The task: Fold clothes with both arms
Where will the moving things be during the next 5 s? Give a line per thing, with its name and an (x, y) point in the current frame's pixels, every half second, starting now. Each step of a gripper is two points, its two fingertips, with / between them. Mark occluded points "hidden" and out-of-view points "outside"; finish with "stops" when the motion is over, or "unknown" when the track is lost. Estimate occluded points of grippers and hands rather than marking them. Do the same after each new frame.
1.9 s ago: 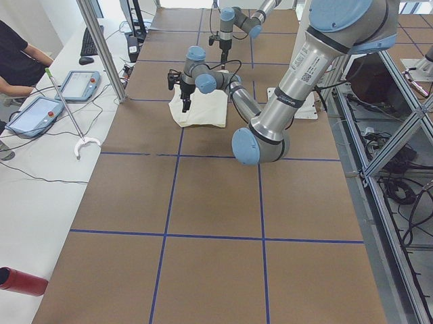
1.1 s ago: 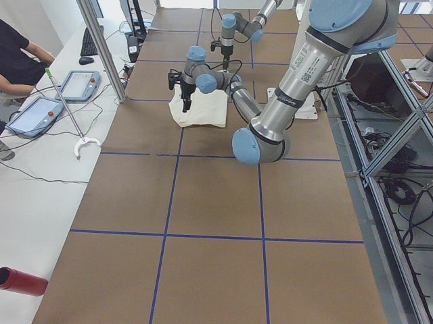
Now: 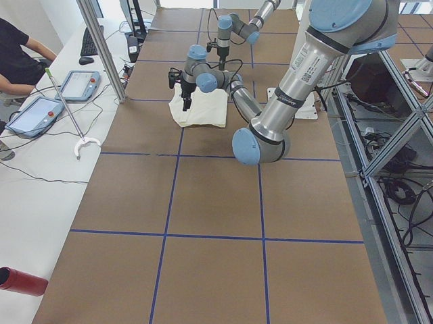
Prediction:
cream cloth garment: (201, 101) (201, 101) (201, 101) (201, 101) (208, 97) (220, 90) (233, 84) stops
robot's left gripper: (184, 111)/(183, 98) (185, 111)/(183, 98) (185, 112)/(183, 99) (185, 112)/(184, 99) (185, 111)/(184, 98) (187, 109)/(185, 96) (199, 107)/(197, 95) (231, 111)/(226, 100) (243, 113)/(238, 104) (241, 114)/(238, 107) (238, 113)/(237, 111)
robot's right gripper: (222, 75)/(223, 71) (223, 73)/(225, 69) (224, 75)/(226, 70) (226, 74)/(226, 72) (233, 69)/(233, 69) (261, 64)/(261, 64) (269, 60)/(268, 58) (245, 50)/(246, 46) (235, 47)/(236, 44) stops

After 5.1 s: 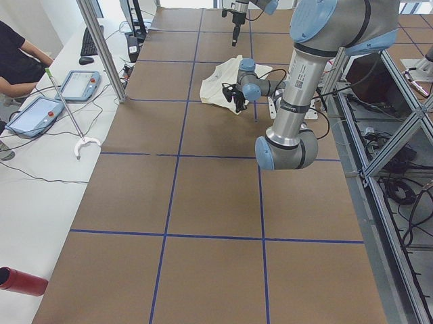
cream cloth garment: (233, 84) (225, 89) (216, 95) (209, 99) (206, 100) stops
robot's left gripper: (237, 112)/(237, 112) (222, 112)/(221, 111) (190, 112)/(190, 112) (168, 111)/(168, 111) (162, 112)/(162, 111) (161, 112)/(160, 106) (171, 112)/(170, 99) (183, 108)/(183, 95) (189, 108)/(189, 94) (192, 108)/(192, 95) (193, 108)/(192, 95)
robot's right gripper: (234, 47)/(235, 44) (234, 47)/(235, 44) (234, 47)/(235, 44) (234, 47)/(235, 44) (233, 48)/(235, 45) (234, 52)/(236, 48) (231, 64)/(232, 58) (229, 80)/(229, 71) (234, 91)/(234, 81) (237, 93)/(236, 83) (237, 94)/(236, 83)

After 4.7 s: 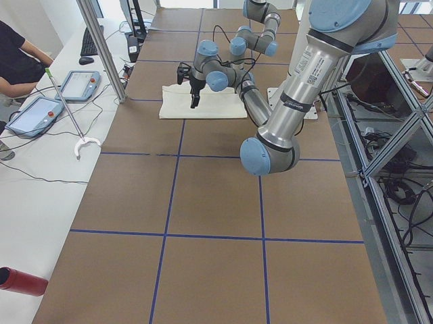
robot's right gripper: (237, 94)/(236, 83) (237, 94)/(236, 83) (237, 93)/(237, 82) (238, 92)/(237, 81) (236, 90)/(235, 79) (234, 85)/(234, 74) (233, 80)/(231, 70) (227, 89)/(225, 79) stops

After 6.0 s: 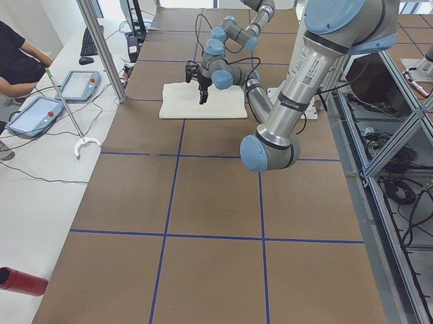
robot's left gripper: (201, 104)/(201, 91) (218, 106)/(215, 93) (240, 112)/(233, 100) (244, 117)/(237, 107) (248, 119)/(241, 110) (248, 120)/(242, 113) (246, 118)/(243, 115) (245, 117)/(245, 116) (246, 112)/(246, 112) (247, 110)/(247, 109) (247, 109)/(247, 108)
robot's right gripper: (220, 75)/(218, 64) (220, 68)/(218, 58) (221, 64)/(220, 56) (222, 64)/(221, 57) (222, 64)/(221, 57) (222, 64)/(221, 57) (222, 64)/(221, 57) (222, 64)/(221, 56) (225, 67)/(226, 59) (235, 79)/(239, 72) (237, 87)/(243, 80)

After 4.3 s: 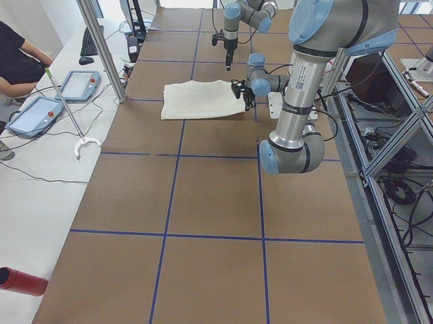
cream cloth garment: (204, 100) (204, 100) (204, 100) (204, 100) (204, 100) (204, 100) (207, 100) (212, 100) (218, 100) (218, 101) (211, 103)
robot's left gripper: (247, 110)/(247, 110) (247, 109)/(247, 109) (247, 109)/(247, 108) (247, 108)/(247, 108) (247, 108)/(247, 107) (247, 108)/(246, 107) (246, 108)/(246, 107) (248, 106)/(248, 105) (262, 98)/(262, 98) (259, 92)/(259, 92) (225, 95)/(224, 95)
robot's right gripper: (230, 73)/(233, 65) (237, 84)/(242, 78) (237, 88)/(243, 81) (237, 90)/(243, 82) (238, 90)/(243, 83) (238, 90)/(242, 85) (238, 88)/(239, 87) (238, 85)/(239, 85) (247, 79)/(248, 79) (242, 76)/(242, 76) (210, 75)/(211, 75)

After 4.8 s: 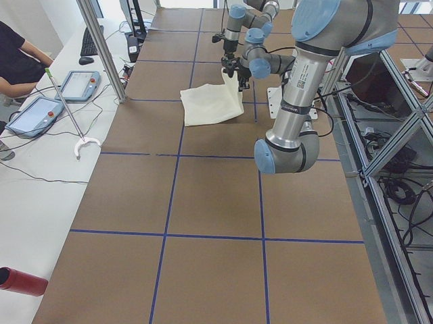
cream cloth garment: (215, 102) (205, 104) (196, 106) (194, 105) stops
robot's left gripper: (238, 92)/(238, 91) (207, 99)/(207, 99) (190, 104)/(190, 104) (184, 110)/(184, 109) (181, 118)/(179, 111) (185, 113)/(182, 100) (191, 114)/(191, 99) (173, 150)/(179, 135) (164, 202)/(179, 186) (182, 239)/(196, 218) (188, 243)/(199, 220)
robot's right gripper: (224, 73)/(224, 73) (193, 81)/(194, 81) (186, 86)/(186, 85) (179, 84)/(180, 84) (170, 80)/(177, 78) (170, 75)/(179, 70) (178, 54)/(183, 47) (189, 29)/(190, 22) (210, 12)/(208, 7) (218, 6)/(216, 1) (218, 4)/(218, 0)

